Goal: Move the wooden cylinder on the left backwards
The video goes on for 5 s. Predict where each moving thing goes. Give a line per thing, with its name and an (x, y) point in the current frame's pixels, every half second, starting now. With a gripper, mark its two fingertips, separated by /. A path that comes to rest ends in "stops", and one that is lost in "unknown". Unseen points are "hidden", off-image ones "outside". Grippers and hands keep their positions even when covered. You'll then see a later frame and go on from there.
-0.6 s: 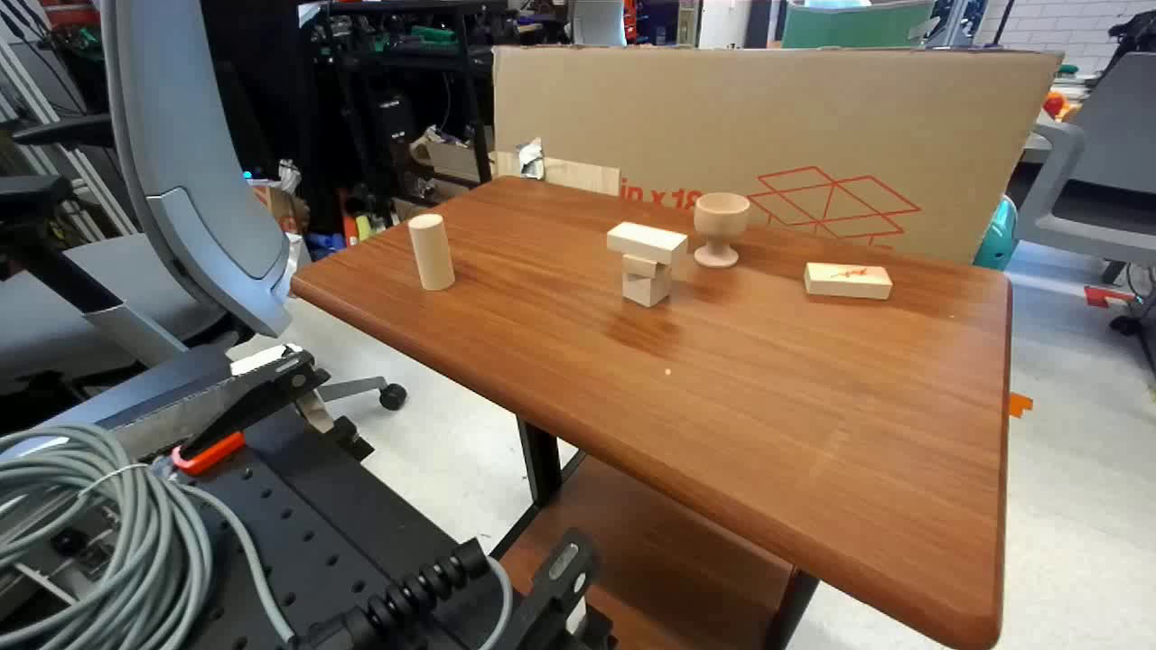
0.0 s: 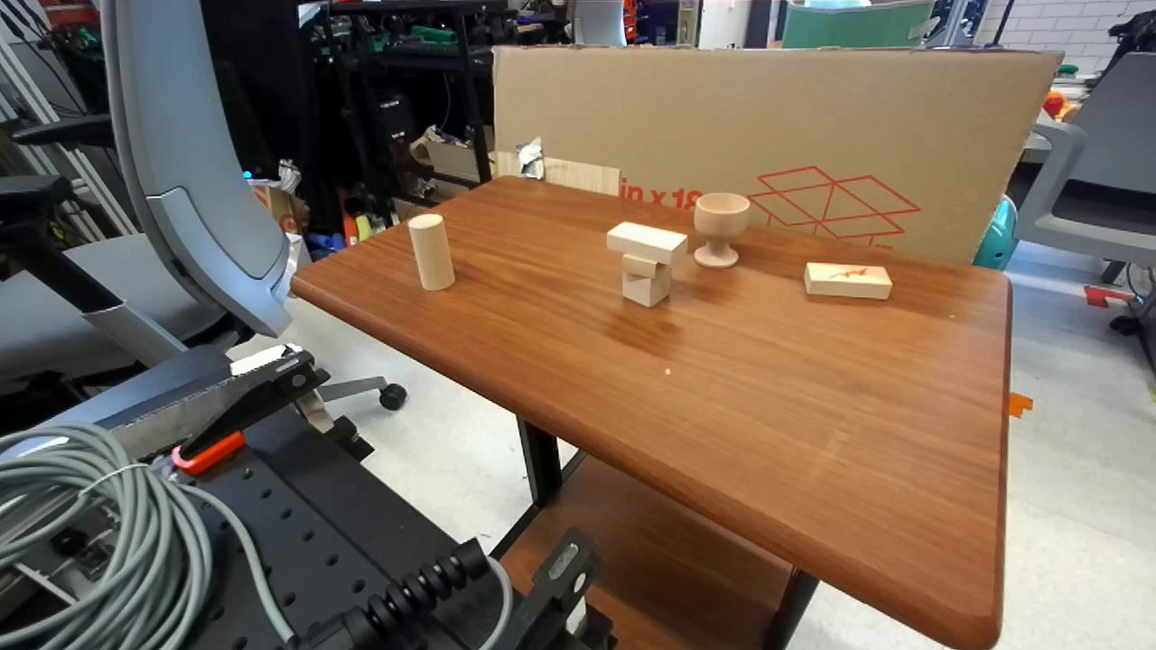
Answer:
wooden cylinder: (432, 253) (432, 253) (432, 253) (432, 253) (432, 253) (432, 253) (432, 253) (432, 253) (432, 251) (435, 223) (457, 152)
gripper: outside outside outside (369, 8)/(327, 1) (418, 79)/(375, 74) (430, 152)/(391, 140) (448, 213)/(415, 197) (456, 237)/(427, 224) (449, 254)/(437, 248) (449, 234)/(440, 228) (467, 143)/(460, 138)

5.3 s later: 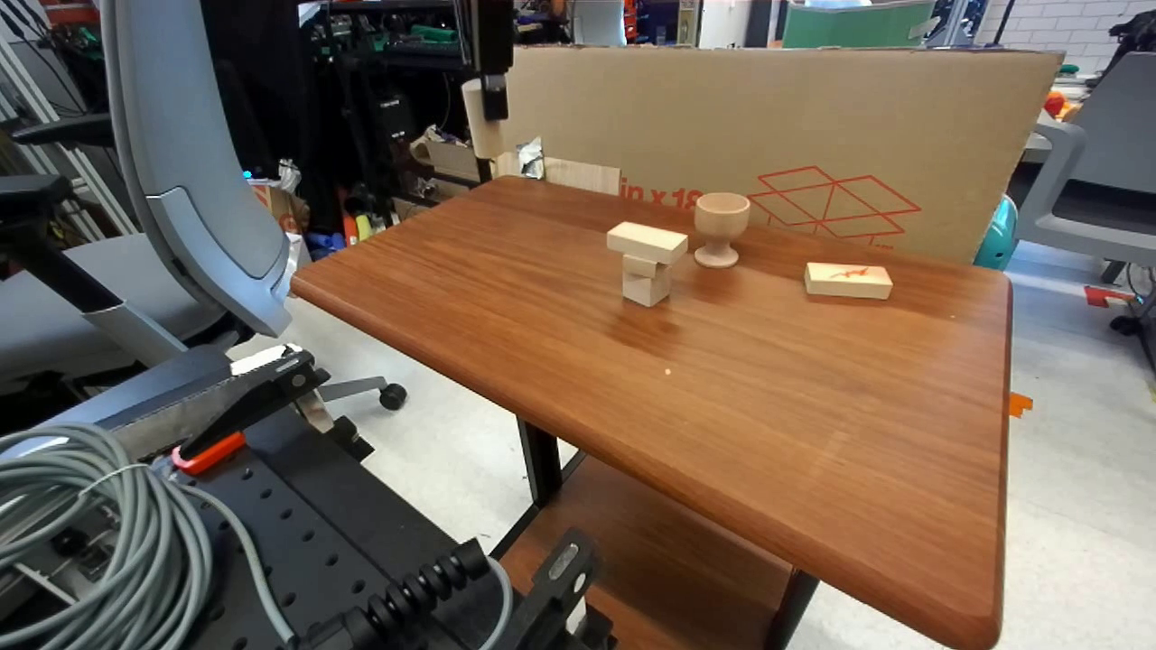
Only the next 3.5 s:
wooden cylinder: (484, 119) (535, 133) (555, 155) (567, 179) (573, 201) (574, 209) stops
gripper: (498, 120)/(492, 116) (549, 135)/(544, 129) (568, 159)/(563, 152) (580, 183)/(575, 176) (583, 209)/(578, 202) (585, 213)/(581, 206) (589, 212)/(581, 200) (567, 141)/(555, 128)

